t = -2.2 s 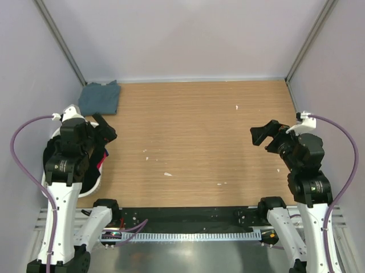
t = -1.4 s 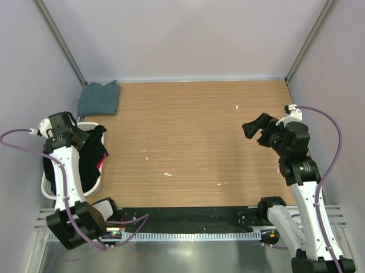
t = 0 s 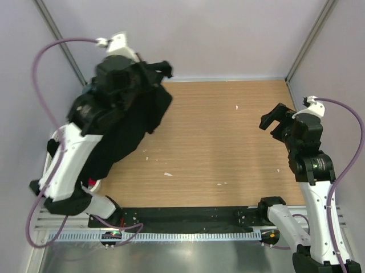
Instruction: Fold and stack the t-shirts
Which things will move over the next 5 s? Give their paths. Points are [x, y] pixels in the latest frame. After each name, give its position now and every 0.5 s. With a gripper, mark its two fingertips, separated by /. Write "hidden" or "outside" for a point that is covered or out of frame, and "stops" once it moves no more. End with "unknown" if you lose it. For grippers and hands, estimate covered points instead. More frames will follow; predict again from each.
black t-shirt with blue star: [125, 125] [176, 145] [155, 145] [173, 118] [185, 121] [187, 156] [187, 156] [186, 157] [183, 157] [179, 157] [179, 157]
robot's left gripper: [154, 72]/[154, 72] [188, 123]/[189, 123] [154, 126]/[155, 126] [180, 45]/[181, 45] [178, 119]/[179, 119] [155, 170]/[176, 167] [173, 167]/[192, 172] [183, 170]/[195, 175] [172, 149]/[172, 149] [123, 151]/[123, 151] [118, 156]/[118, 156]
robot's right gripper: [264, 116]/[284, 127] [269, 126]/[290, 137] [242, 141]/[261, 148] [255, 122]/[275, 130] [258, 127]/[279, 135] [236, 142]/[255, 147] [211, 145]/[229, 149] [218, 140]/[237, 145] [206, 151]/[223, 153] [187, 157]/[204, 155] [192, 148]/[197, 148]

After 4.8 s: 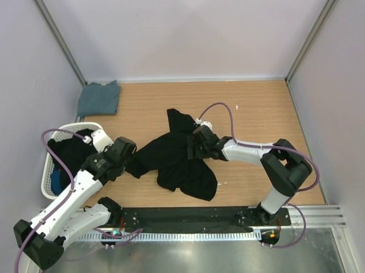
black t-shirt with blue star: [179, 157] [178, 157] [177, 156] [176, 155] [168, 146] [162, 122] [166, 125] [173, 150] [177, 149] [187, 142] [200, 143]
robot's left gripper: [118, 156]/[118, 156] [119, 141]/[119, 141] [120, 136]/[120, 136] [114, 141]/[114, 141] [103, 122]/[103, 122] [89, 65]/[89, 65] [107, 59]/[107, 59] [117, 128]/[117, 128] [126, 90]/[126, 90] [190, 83]/[190, 83] [202, 82]/[202, 82]
robot's right gripper: [189, 155]/[204, 154] [193, 134]/[193, 134] [159, 169]/[171, 153] [165, 156]/[165, 155] [189, 97]/[190, 97] [218, 74]/[218, 74] [216, 88]/[217, 88] [206, 127]/[206, 127] [203, 126]/[204, 126] [249, 119]/[249, 119] [259, 125]/[259, 125]

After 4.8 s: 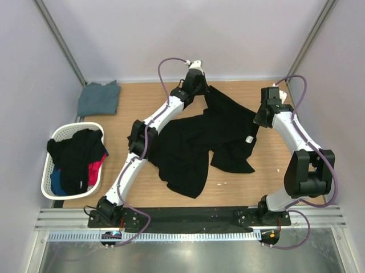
black t-shirt with blue star: [198, 142] [203, 145] [206, 149] [205, 153] [203, 158] stops
robot's left gripper: [207, 87]/[208, 87] [196, 83]/[209, 82] [172, 143]/[188, 144] [178, 168]/[190, 171] [175, 189]/[185, 193] [161, 171]/[180, 173] [137, 167]/[156, 161] [132, 169]/[150, 162] [128, 165]/[144, 156] [125, 154]/[140, 146] [129, 148]/[140, 141]
robot's right gripper: [260, 124]/[261, 124] [265, 127]/[265, 127] [276, 148]/[276, 149] [273, 147]/[278, 151] [266, 131]/[278, 141] [239, 106]/[247, 114] [232, 117]/[240, 123] [235, 115]/[239, 117] [238, 109]/[238, 109] [241, 106]/[241, 106] [246, 112]/[246, 112]

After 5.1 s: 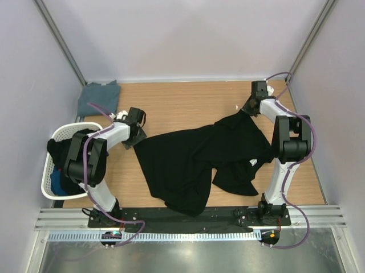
black t-shirt with blue star: [203, 160] [203, 160] [203, 160] [205, 132] [215, 85] [217, 88] [206, 125] [200, 115] [194, 90] [190, 73] [202, 106]
robot's left gripper: [130, 146]/[140, 139] [132, 143]/[136, 140] [135, 140]/[135, 140] [130, 95]/[130, 95] [109, 54]/[109, 54] [47, 50]/[47, 50] [22, 65]/[22, 65] [114, 83]/[114, 83] [126, 75]/[126, 75] [78, 43]/[78, 43] [54, 51]/[54, 51]
robot's right gripper: [246, 112]/[246, 112] [246, 112]/[246, 112] [246, 110]/[246, 110] [262, 68]/[262, 68] [311, 9]/[311, 9] outside outside [280, 52]/[280, 52] [261, 56]/[261, 56] outside outside

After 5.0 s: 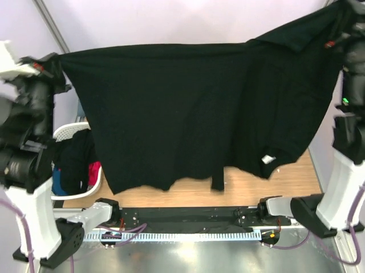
black t-shirt with blue star: [202, 108] [195, 139] [193, 143] [193, 141] [193, 141] [193, 141] [193, 141] [194, 141] [201, 143] [202, 144] [203, 146]
robot's left gripper: [58, 51]/[58, 51] [111, 87]/[111, 87] [126, 101]/[126, 101] [126, 95]/[126, 95] [126, 94]/[126, 94] [129, 100]/[129, 100] [129, 99]/[129, 99] [129, 100]/[129, 100] stops
robot's right gripper: outside [256, 45]/[256, 45] [234, 80]/[234, 80] [233, 67]/[233, 67] [224, 73]/[230, 72] [229, 94]/[248, 100] [234, 148]/[251, 158] [244, 149]/[260, 159] [252, 149]/[269, 159] [233, 107]/[251, 115] [223, 120]/[239, 125]

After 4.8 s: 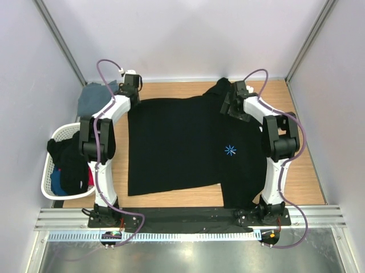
black t-shirt with blue star: [202, 144] [203, 149] [204, 152] [204, 152] [204, 152] [204, 152] [204, 152] [204, 151] [202, 140] [200, 135] [200, 136]
robot's left gripper: [131, 101]/[131, 101] [130, 104]/[130, 104] [131, 109]/[131, 109] [132, 109]/[132, 109] [132, 107]/[132, 107] [132, 106]/[132, 106] [132, 106]/[132, 106] [132, 103]/[132, 103] [132, 88]/[132, 88] [134, 84]/[134, 84] [135, 89]/[135, 89]
robot's right gripper: [225, 114]/[241, 120] [225, 128]/[242, 133] [228, 99]/[245, 106] [235, 80]/[246, 88] [228, 77]/[237, 83] [228, 81]/[236, 85] [229, 83]/[232, 85] [231, 84]/[231, 84] [243, 54]/[243, 54] [248, 58]/[248, 58] [247, 69]/[247, 69]

